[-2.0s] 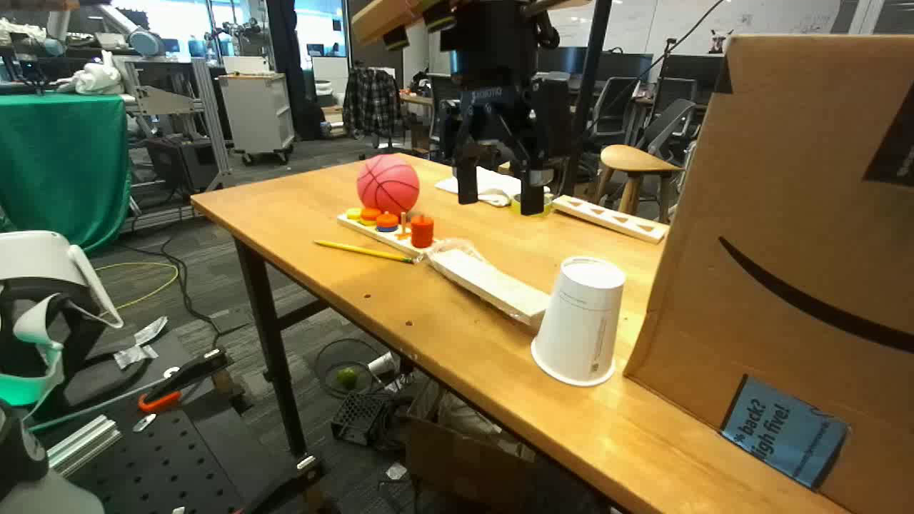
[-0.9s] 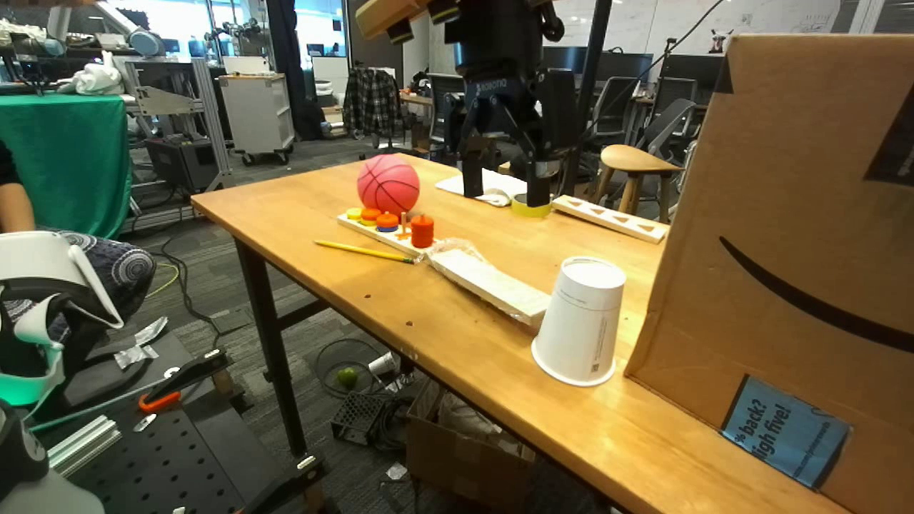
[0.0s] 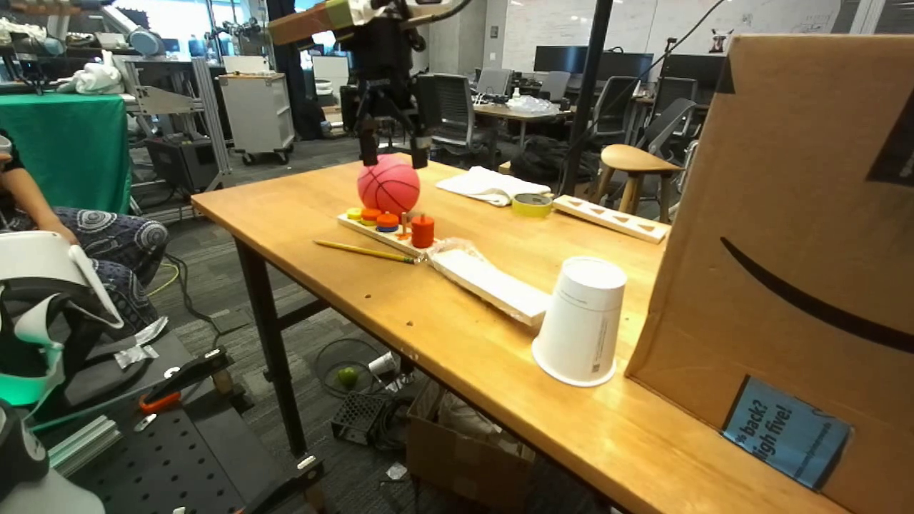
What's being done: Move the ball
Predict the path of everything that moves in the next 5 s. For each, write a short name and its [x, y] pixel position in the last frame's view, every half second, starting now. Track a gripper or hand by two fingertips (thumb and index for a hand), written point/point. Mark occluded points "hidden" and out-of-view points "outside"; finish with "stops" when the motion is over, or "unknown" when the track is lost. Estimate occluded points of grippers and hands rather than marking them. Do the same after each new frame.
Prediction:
pink basketball: [388, 186] [388, 186] [388, 186] [388, 186] [388, 186] [388, 186] [393, 187] [418, 193] [466, 209] [489, 223] [491, 221]
human hand on the left: outside [70, 161]/[94, 167] [73, 172]/[97, 178] [77, 187]/[101, 195] [77, 202]/[101, 209] [69, 213]/[93, 221] [56, 224]/[77, 234] outside outside outside outside
human hand on the right: [60, 240]/[79, 244] [61, 218]/[86, 217] [61, 212]/[89, 209] [61, 214]/[89, 211] [61, 214]/[89, 211] [63, 214]/[91, 211] stops
gripper: [420, 168]/[374, 167] [351, 117]/[307, 122] [329, 113]/[286, 114] [345, 133]/[304, 132] [353, 152]/[313, 146] [354, 163]/[315, 154] [363, 173]/[324, 162] [416, 181]/[376, 172] [535, 140]/[482, 150] [497, 126]/[448, 138] [426, 147]/[379, 154]

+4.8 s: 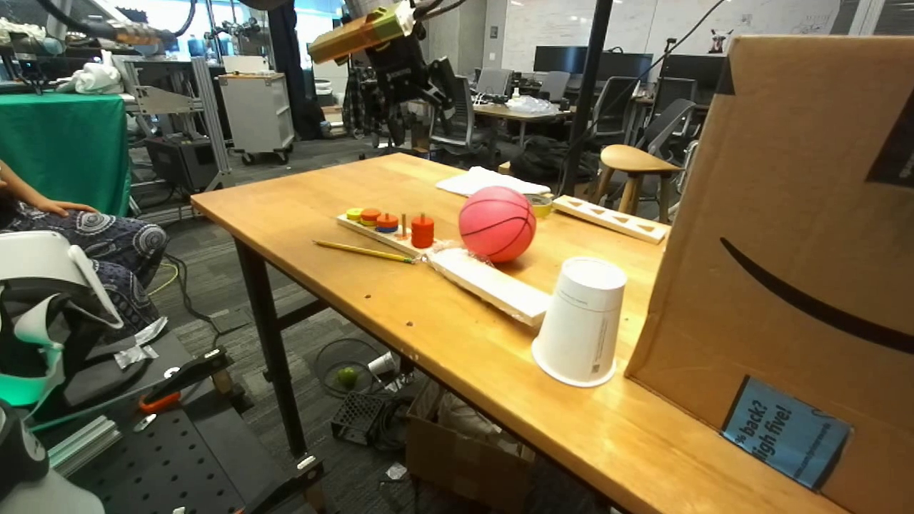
pink basketball: [497, 224] [482, 217] [468, 211] [468, 213] [483, 217] [498, 222] [513, 227] [541, 230] [545, 231] [530, 231] [503, 230]
gripper: [450, 134]/[404, 144] [407, 166]/[361, 170] [397, 199]/[350, 193] [394, 186]/[349, 177] [402, 218]/[358, 204] [423, 232]/[379, 215] [478, 220]/[431, 209] [539, 208]/[485, 207] [536, 189]/[482, 197] [478, 174]/[432, 185] [409, 201]/[365, 201]

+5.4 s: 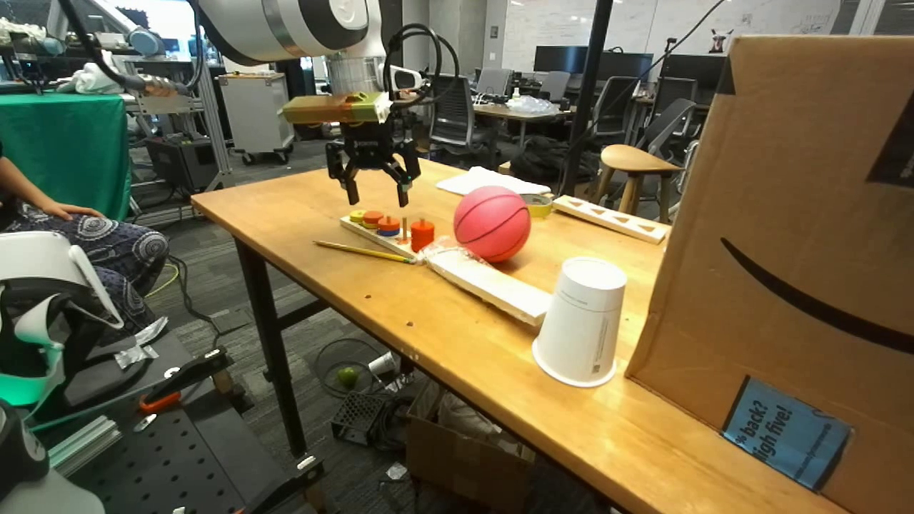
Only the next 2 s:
pink basketball: [491, 224] [474, 218] [473, 218] [516, 232] [587, 263]
gripper: [403, 205]/[357, 204] [413, 198]/[366, 196] [407, 211]/[362, 202] [494, 215]/[443, 215] [591, 149]/[527, 171]

